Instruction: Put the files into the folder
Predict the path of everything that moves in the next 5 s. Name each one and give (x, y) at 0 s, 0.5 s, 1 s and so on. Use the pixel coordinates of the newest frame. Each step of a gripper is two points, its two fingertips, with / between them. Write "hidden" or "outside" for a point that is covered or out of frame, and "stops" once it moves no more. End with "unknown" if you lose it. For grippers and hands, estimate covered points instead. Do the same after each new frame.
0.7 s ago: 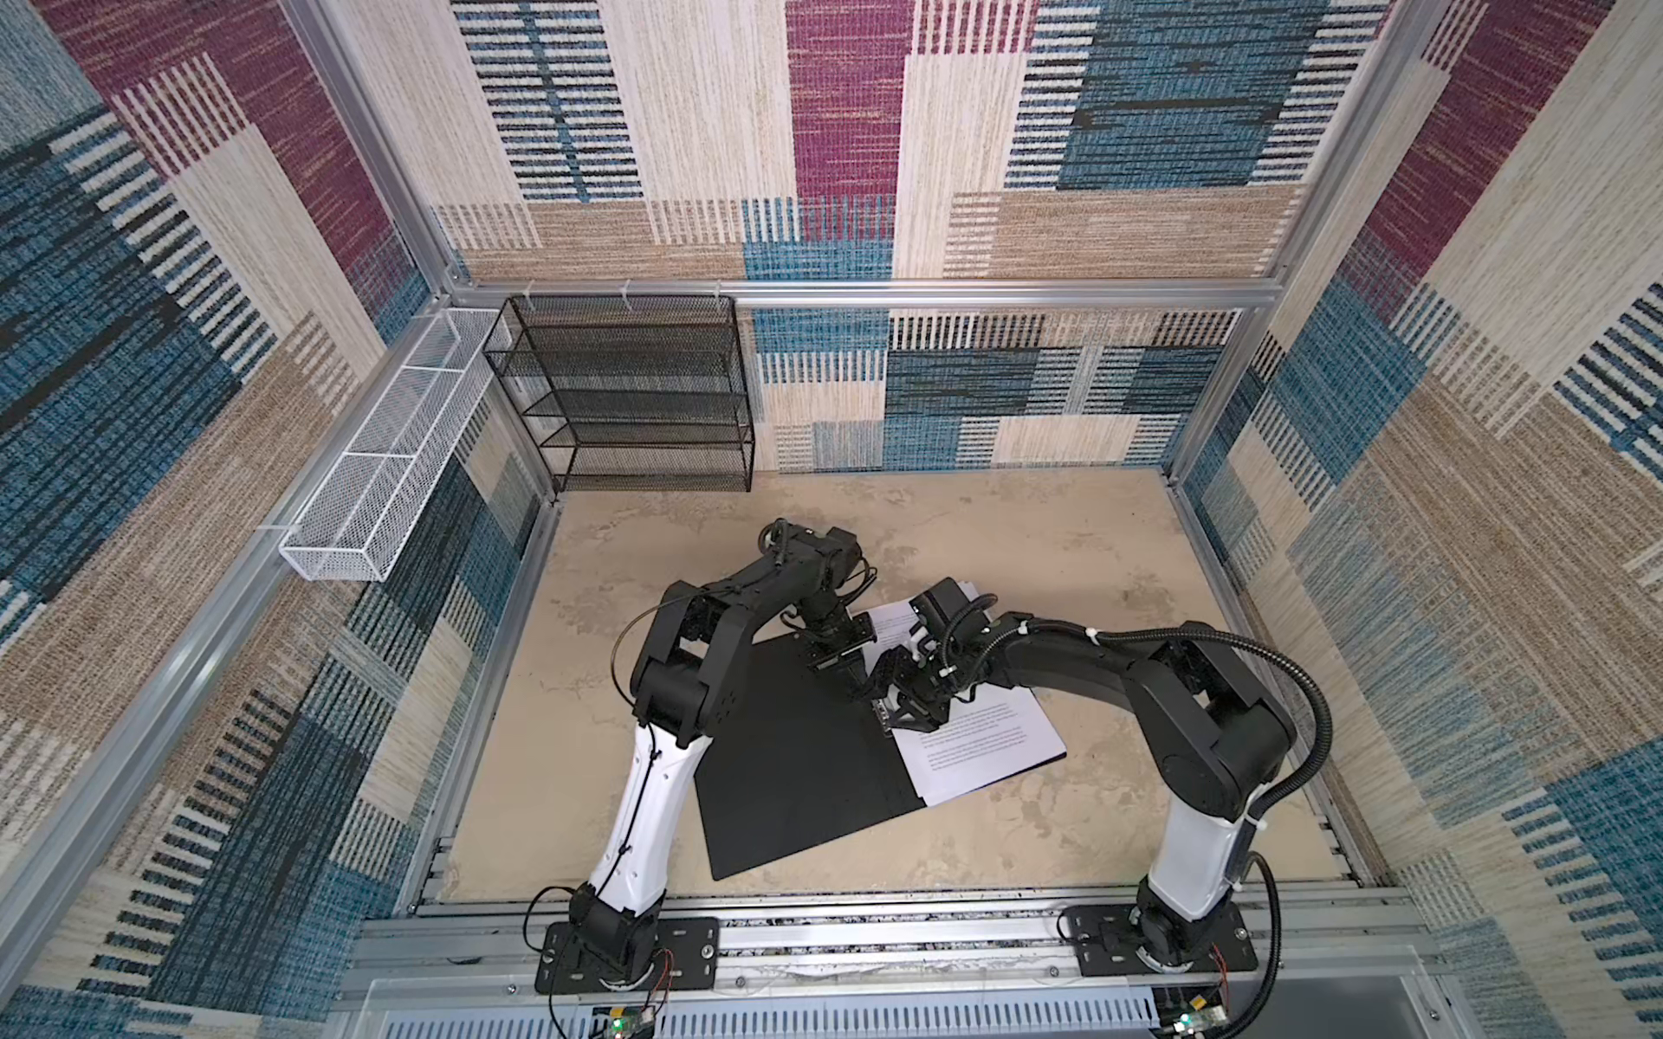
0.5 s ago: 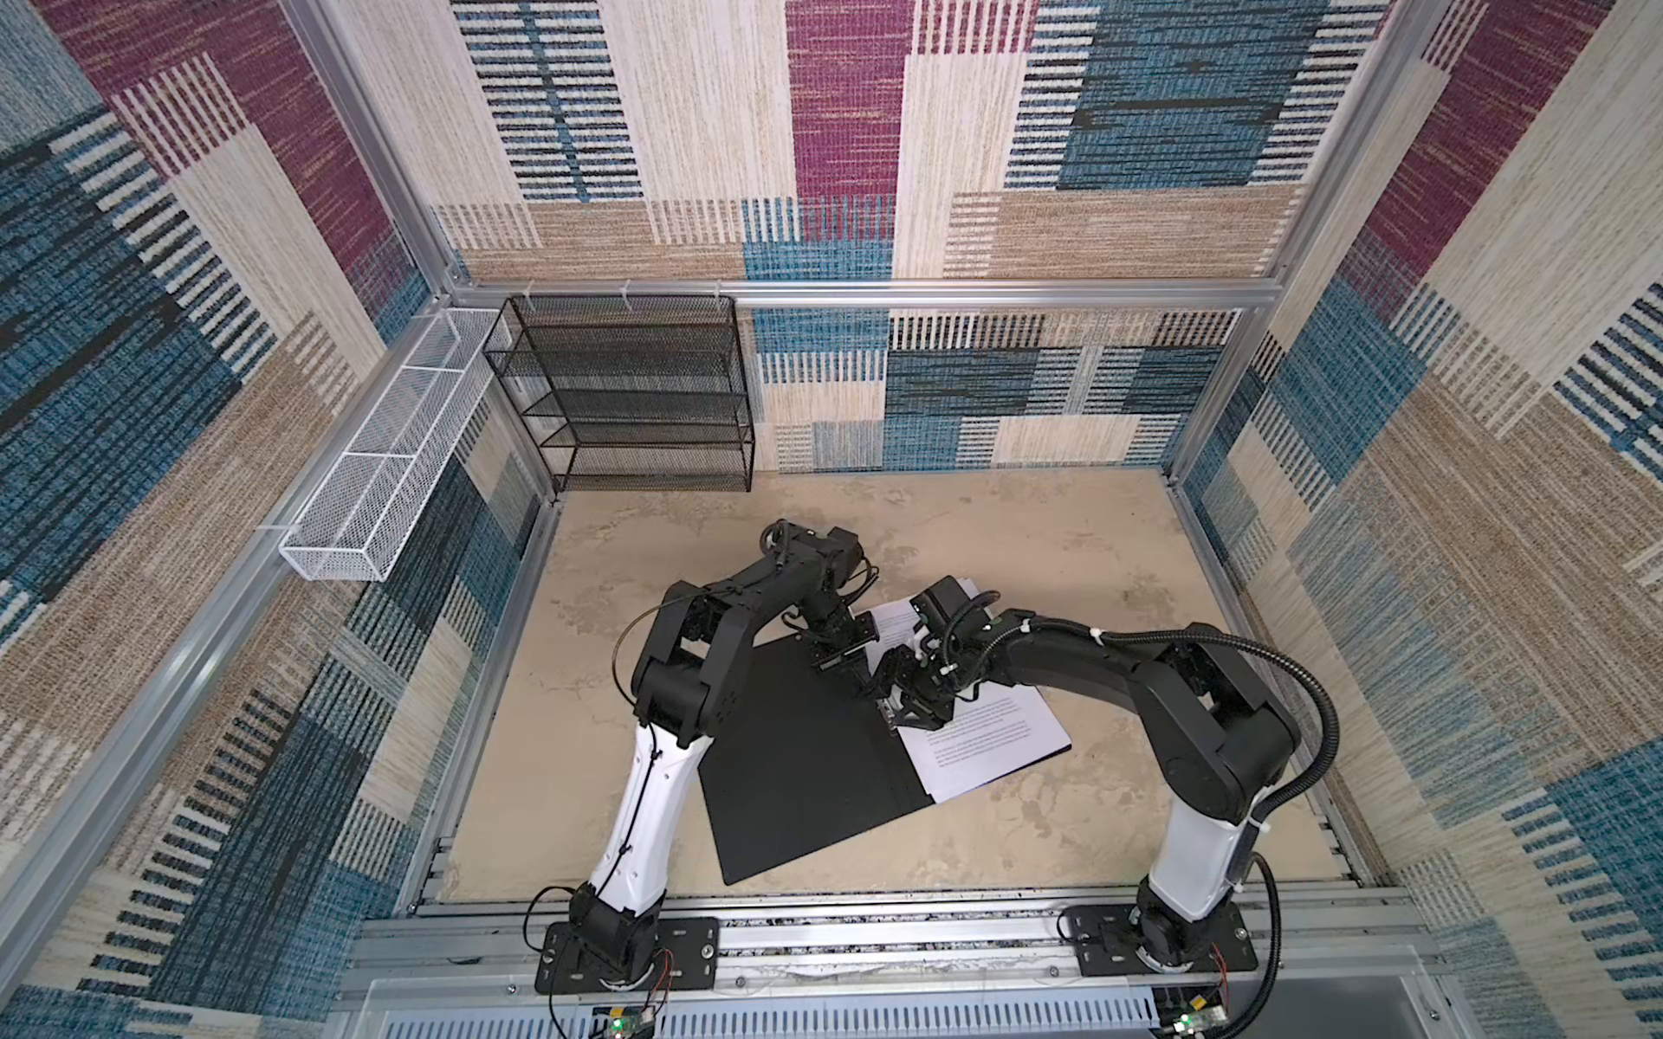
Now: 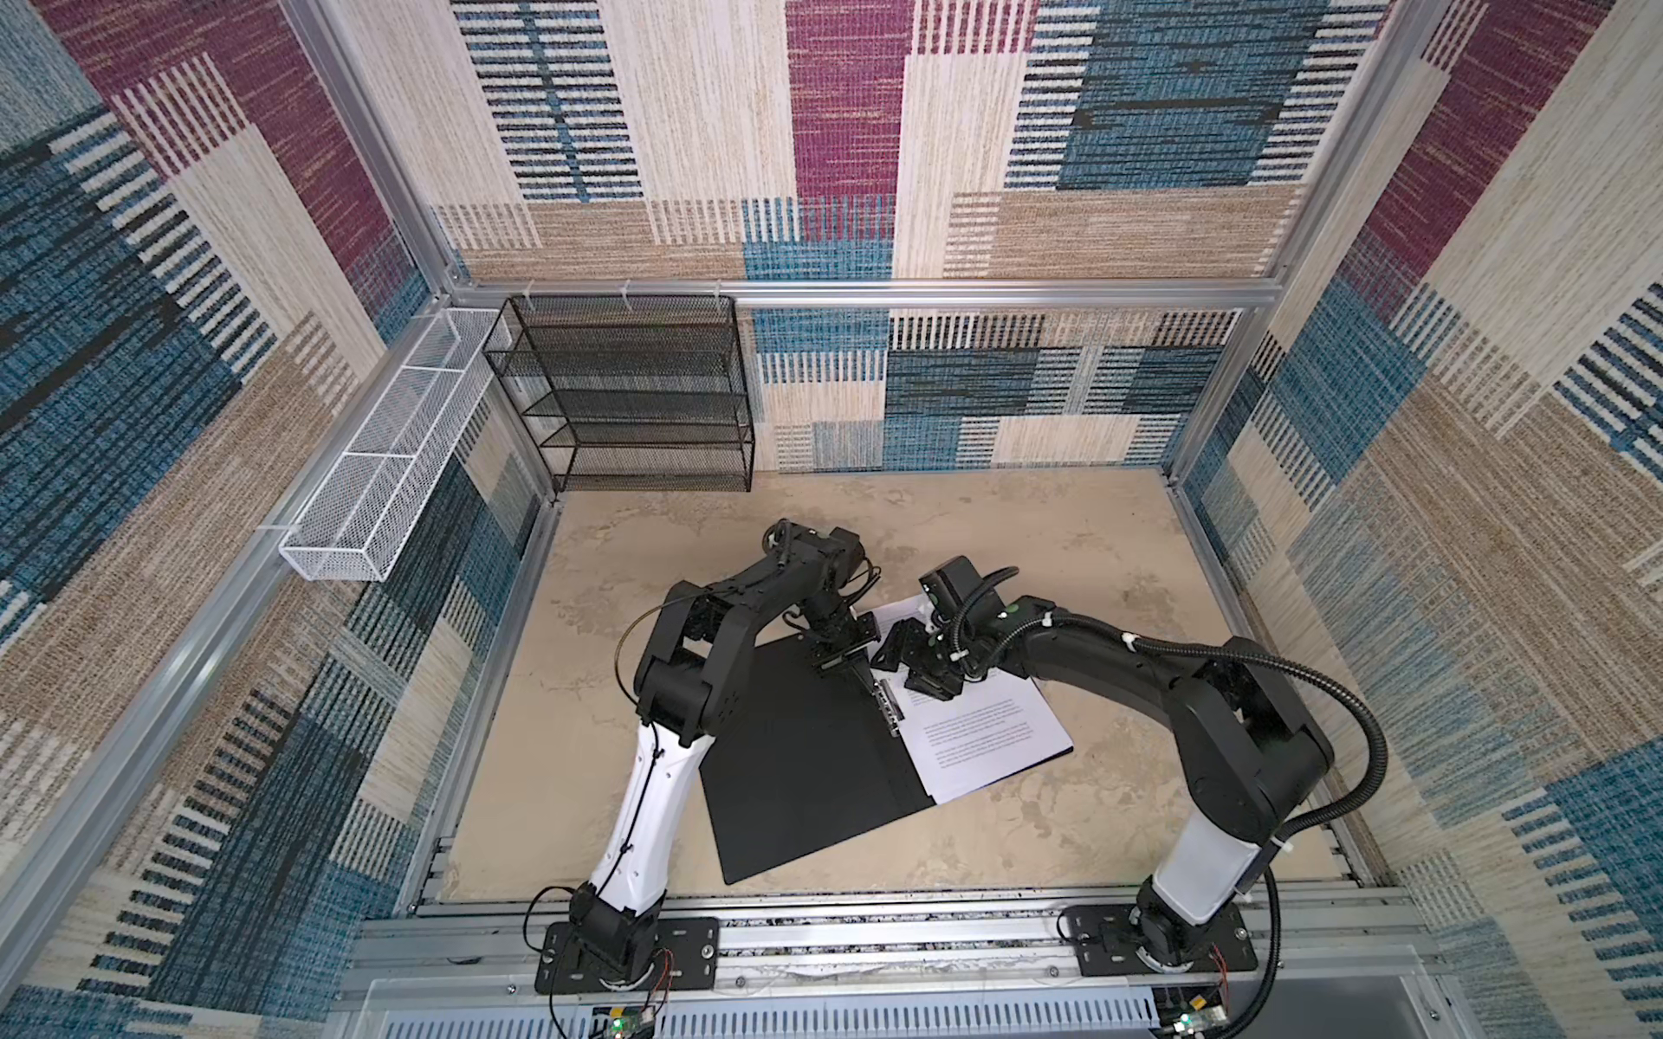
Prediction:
red folder with black interior: (870, 717) (870, 713) (870, 712) (870, 712) (873, 703) (877, 692) (875, 687) (870, 683) (870, 668) (864, 654) (879, 648)
white printed paper sheets: (964, 686) (962, 682) (961, 681) (961, 681) (963, 673) (966, 663) (962, 657) (956, 652) (956, 644) (935, 645) (920, 650)
robot's left gripper: (871, 694)/(873, 693) (872, 683)/(880, 679) (848, 627)/(890, 608) (718, 724)/(772, 681) (690, 765)/(741, 719) (709, 750)/(754, 707) (713, 728)/(754, 686) (710, 723)/(745, 679) (711, 686)/(739, 650) (740, 659)/(762, 629) (783, 636)/(812, 607)
robot's right gripper: (873, 663)/(906, 682) (892, 644)/(931, 664) (935, 624)/(989, 649) (963, 636)/(1021, 657) (1012, 648)/(1064, 681) (1004, 656)/(1049, 686) (997, 643)/(1041, 667) (994, 643)/(1035, 666) (994, 639)/(1035, 662) (979, 649)/(1013, 671) (971, 658)/(1004, 680)

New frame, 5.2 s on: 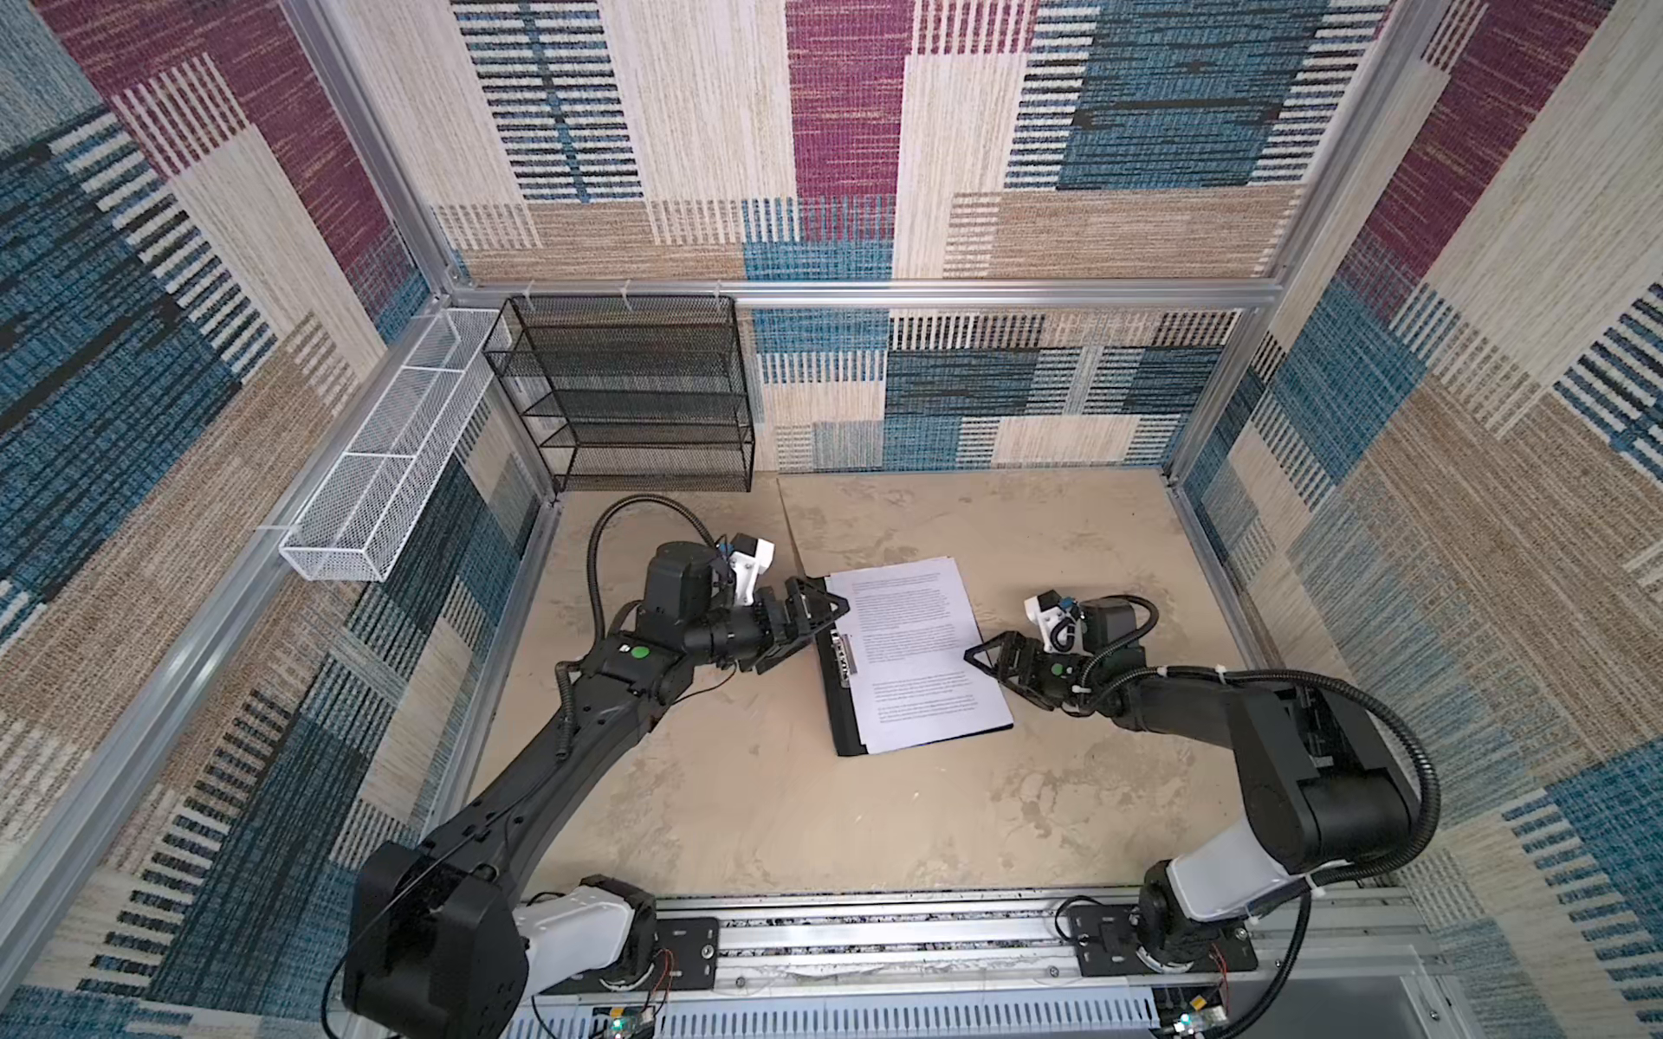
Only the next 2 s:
robot's left gripper: (810, 632)/(845, 603) (867, 630)/(907, 604) (859, 576)/(903, 556) (614, 643)/(684, 618) (600, 653)/(666, 635)
robot's right gripper: (967, 659)/(999, 682) (981, 659)/(1019, 692) (1045, 585)/(1093, 621) (1092, 616)/(1162, 634) (1098, 612)/(1167, 626)

